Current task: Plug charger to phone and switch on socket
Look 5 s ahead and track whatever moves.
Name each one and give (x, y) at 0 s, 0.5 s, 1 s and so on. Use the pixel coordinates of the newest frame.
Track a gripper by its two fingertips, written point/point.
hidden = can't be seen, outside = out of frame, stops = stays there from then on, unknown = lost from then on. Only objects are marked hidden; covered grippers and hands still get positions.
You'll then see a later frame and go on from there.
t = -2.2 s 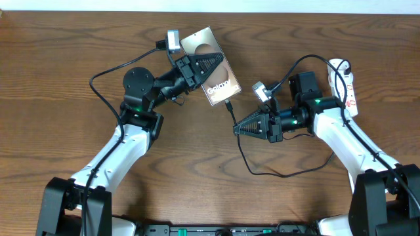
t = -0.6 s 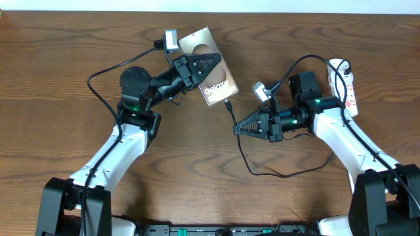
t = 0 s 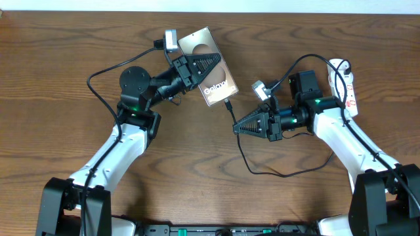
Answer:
Galaxy smartphone: (209, 66) (209, 66) (209, 66) (209, 66) (205, 75) (197, 96) (194, 109) (194, 111) (194, 109) (196, 102) (208, 85)
black charging cable: (293, 174) (293, 174) (293, 174) (293, 174) (295, 176) (325, 195) (327, 195) (327, 195) (326, 196) (324, 197) (316, 191)
robot's left gripper: (219, 57)/(219, 56) (219, 57)/(219, 56) (219, 56)/(219, 56) (219, 56)/(219, 56) (214, 67)/(215, 67) (204, 90)/(204, 89) (200, 105)/(201, 105) (200, 106)/(200, 105) (200, 106)/(200, 105) (204, 94)/(205, 94) (219, 76)/(219, 76)
robot's right gripper: (235, 127)/(235, 127) (235, 127)/(235, 127) (235, 127)/(235, 127) (235, 127)/(235, 127) (235, 128)/(235, 128) (264, 136)/(264, 136) (266, 133)/(266, 133) (265, 127)/(273, 126) (266, 123)/(267, 123) (266, 126)/(266, 126) (257, 121)/(257, 121)

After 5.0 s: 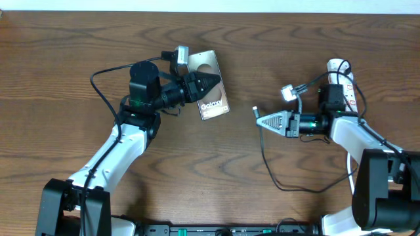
Galaxy smartphone: (208, 85) (209, 75) (216, 74) (220, 74) stops
black charging cable: (316, 191) (302, 191) (296, 189) (294, 187) stops
robot's left gripper: (219, 76)/(219, 76) (219, 66)/(220, 65) (225, 62)/(225, 62) (232, 65)/(232, 65) (232, 65)/(232, 65) (234, 67)/(234, 67) (236, 68)/(236, 68) (231, 67)/(232, 67) stops
robot's right gripper: (257, 121)/(257, 121) (243, 132)/(243, 132) (241, 132)/(241, 132) (241, 128)/(241, 128) (240, 126)/(240, 126) stops

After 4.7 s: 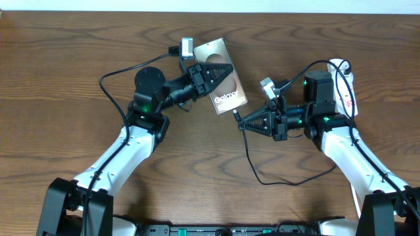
robot's right gripper: (240, 124)/(240, 124) (240, 124)/(240, 124) (240, 120)/(240, 120) (240, 120)/(240, 120) (240, 120)/(240, 120) (240, 120)/(240, 120) (240, 120)/(240, 120) (240, 118)/(240, 118) (240, 116)/(240, 116) stops

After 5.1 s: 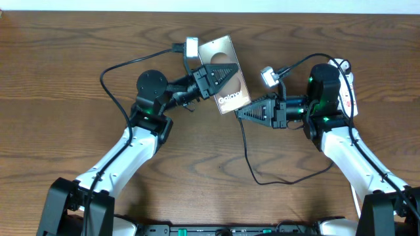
Galaxy smartphone: (224, 75) (229, 88) (229, 90) (231, 92) (232, 92) (242, 98) (240, 104) stops
black charging cable: (293, 183) (295, 185) (295, 186) (295, 187) (298, 188) (310, 196) (317, 197) (318, 197) stops
robot's left gripper: (237, 67)/(238, 67) (242, 81)/(242, 81) (243, 83)/(243, 83) (242, 86)/(248, 86) (217, 70)/(226, 68) (193, 83)/(203, 70) stops
robot's right gripper: (240, 113)/(239, 112) (240, 113)/(238, 106) (237, 111)/(236, 108) (236, 110)/(236, 110) (237, 108)/(237, 108) (245, 111)/(245, 111) (243, 118)/(243, 118) (242, 118)/(242, 118) (242, 117)/(243, 117) (244, 117)/(248, 117) (241, 115)/(250, 116)

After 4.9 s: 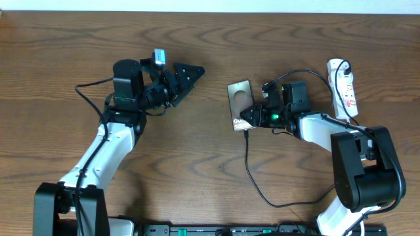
robot's right gripper: (242, 115)/(250, 116) (244, 113)/(256, 116) (250, 107)/(272, 110) (302, 55)/(337, 58) (369, 57)/(405, 70) (378, 87)/(409, 104) (358, 96)/(383, 112) (357, 91)/(380, 109) (358, 84)/(381, 102) stops

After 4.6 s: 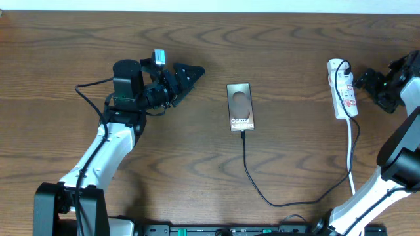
robot's right gripper: (357, 82)/(378, 100) (354, 83)/(376, 101) (353, 85)/(374, 103) (351, 85)/(373, 103) (349, 88)/(371, 106) (356, 88)/(382, 106) (363, 81)/(389, 98) (363, 81)/(389, 99) (363, 81)/(389, 98) (386, 53)/outside (366, 42)/(405, 56)

